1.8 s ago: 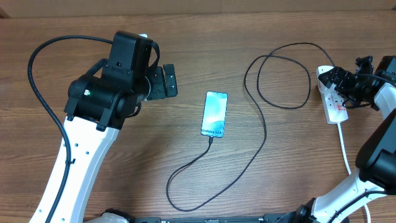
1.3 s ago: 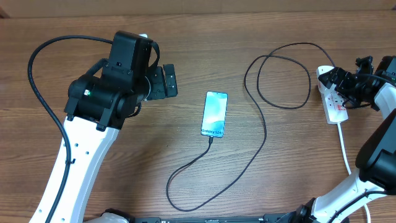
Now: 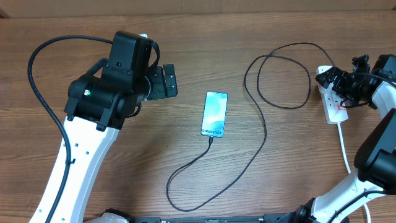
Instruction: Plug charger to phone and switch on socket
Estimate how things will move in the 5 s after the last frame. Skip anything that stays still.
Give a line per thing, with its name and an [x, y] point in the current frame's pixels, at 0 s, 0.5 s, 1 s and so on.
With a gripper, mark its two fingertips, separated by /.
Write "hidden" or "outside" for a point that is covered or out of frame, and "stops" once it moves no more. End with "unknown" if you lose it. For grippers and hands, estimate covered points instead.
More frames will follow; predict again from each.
robot's right gripper: [317, 78]/[336, 91] [317, 79]/[336, 91] [312, 79]/[331, 93] [323, 71]/[344, 84] [332, 69]/[357, 82] [344, 69]/[372, 85] [365, 69]/outside stops

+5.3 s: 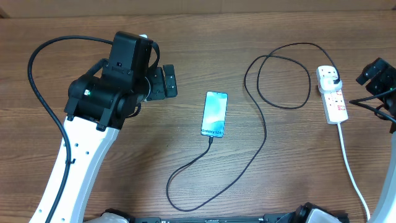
robot's left gripper: [133, 83]/[170, 77] [132, 72]/[168, 68] [123, 68]/[160, 72] [99, 88]/[136, 91] [89, 99]/[127, 100] [88, 121]/[125, 121] [96, 128]/[129, 124] [99, 133]/[132, 130] stops

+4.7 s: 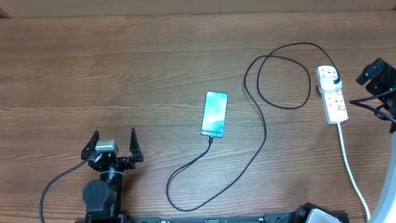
robot's right gripper: [368, 69]/outside [368, 69]/outside [363, 76]/[393, 98] [358, 65]/[387, 85] [318, 59]/[349, 69] [292, 86]/[324, 85] [284, 116]/[314, 113] [279, 126]/[307, 125] [276, 128]/[307, 123] [273, 130]/[305, 121] [272, 131]/[304, 121]

